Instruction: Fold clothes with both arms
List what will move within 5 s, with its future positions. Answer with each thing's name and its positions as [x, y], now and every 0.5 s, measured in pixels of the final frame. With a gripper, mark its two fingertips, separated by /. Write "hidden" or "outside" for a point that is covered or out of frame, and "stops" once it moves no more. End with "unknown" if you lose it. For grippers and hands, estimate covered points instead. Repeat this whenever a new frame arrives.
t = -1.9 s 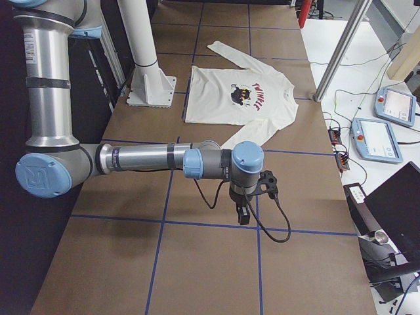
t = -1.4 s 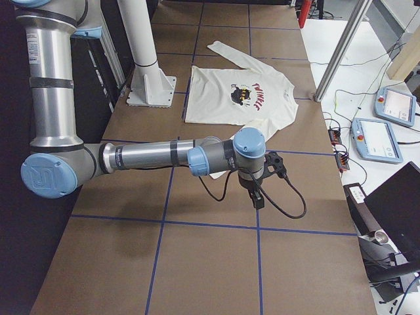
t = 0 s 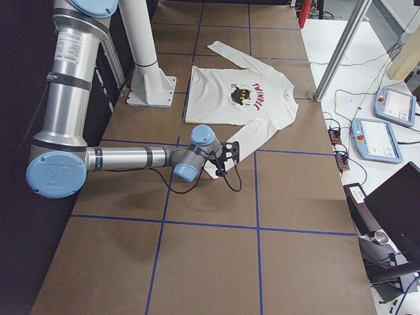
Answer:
cream long-sleeve printed shirt: [242, 101] [242, 101] [242, 101] [242, 101] [242, 101] [242, 99] [241, 97] [240, 95] stops
robot's right gripper: [226, 161]/[225, 174] [218, 167]/[217, 177] [215, 171]/[214, 181] [214, 176]/[214, 179] [216, 174]/[216, 174] [238, 145]/[238, 145] [263, 97]/[263, 97] [268, 70]/[268, 70] [260, 60]/[260, 60] [259, 56]/[259, 57] [264, 50]/[263, 58]

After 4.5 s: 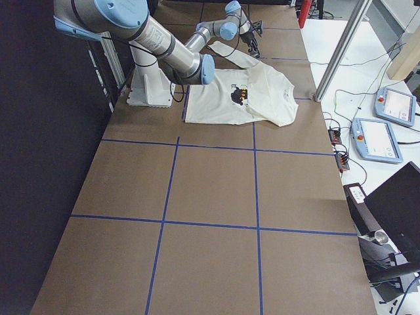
robot's left gripper: outside outside [257, 1]/[249, 6] [247, 25]/[240, 29] [235, 35]/[228, 39] [226, 39]/[219, 44] [219, 43]/[211, 48] [217, 45]/[209, 50] [216, 46]/[211, 49] [214, 44]/[214, 45] [225, 41]/[225, 41]
robot's right gripper: [259, 56]/[259, 57] [265, 50]/[263, 59] [275, 56]/[274, 65] [276, 88]/[281, 100] [262, 124]/[269, 138] [245, 151]/[254, 168] [243, 155]/[251, 172] stops

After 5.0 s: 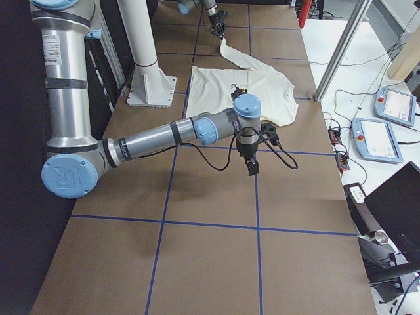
robot's left gripper: [224, 41]/[224, 41] [244, 41]/[244, 41] [260, 43]/[260, 43] [277, 54]/[277, 54] [263, 75]/[263, 76] [252, 92]/[252, 92] [253, 96]/[252, 97] [255, 90]/[251, 99] [267, 66]/[261, 75] [276, 41]/[268, 49] [279, 26]/[270, 34]
robot's right gripper: [243, 157]/[251, 174] [244, 157]/[252, 175] [244, 158]/[252, 176] [245, 158]/[252, 176] [245, 158]/[252, 176] [245, 159]/[252, 177] [245, 158]/[252, 176] [249, 153]/[256, 171] [256, 129]/[263, 145] [255, 101]/[258, 114] [256, 92]/[256, 101]

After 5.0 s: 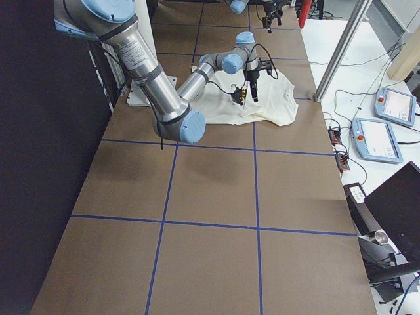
robot's right gripper: [255, 92]/[256, 102] [256, 93]/[256, 99] [254, 99]/[255, 104] [254, 102]/[256, 105] [254, 102]/[255, 106] [253, 104]/[255, 107] [253, 106]/[255, 108] [257, 107]/[257, 107] [261, 111]/[261, 111] [262, 115]/[262, 115] [263, 107]/[266, 112]

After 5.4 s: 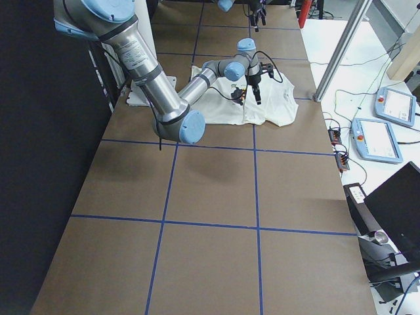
robot's left gripper: [264, 27]/[258, 33] [244, 34]/[238, 39] [222, 48]/[220, 51] [205, 61]/[204, 65] [200, 65]/[199, 69] [197, 67]/[196, 70] stops
robot's right gripper: [256, 94]/[259, 104] [225, 90]/[223, 102] [200, 92]/[196, 105] [196, 99]/[192, 112] [196, 99]/[192, 113] [197, 100]/[192, 113] [196, 103]/[192, 116] [194, 110]/[189, 121] [189, 115]/[186, 124] [189, 116]/[186, 123] [189, 119]/[188, 122]

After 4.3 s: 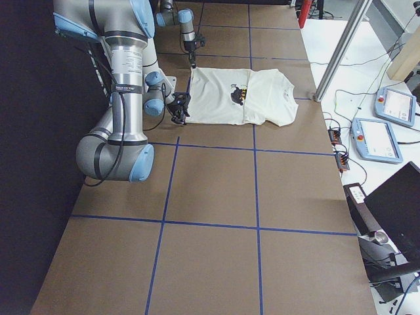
cream long-sleeve printed shirt: [240, 96] [240, 96] [239, 96] [233, 91] [231, 91] [229, 90] [229, 90] [231, 91] stops
robot's left gripper: [195, 69]/[195, 69] [195, 69]/[195, 69] [195, 69]/[195, 69] [187, 53]/[187, 53] [183, 27]/[183, 27] [202, 33]/[202, 33] [228, 39]/[228, 39] [240, 54]/[240, 54] [243, 61]/[243, 61] stops
robot's right gripper: [189, 117]/[186, 124] [189, 118]/[187, 122] [189, 120]/[189, 120] [187, 107]/[186, 108] [178, 88]/[178, 88] [199, 83]/[199, 83] [227, 89]/[227, 89] [245, 100]/[245, 101] [252, 109]/[252, 109] stops

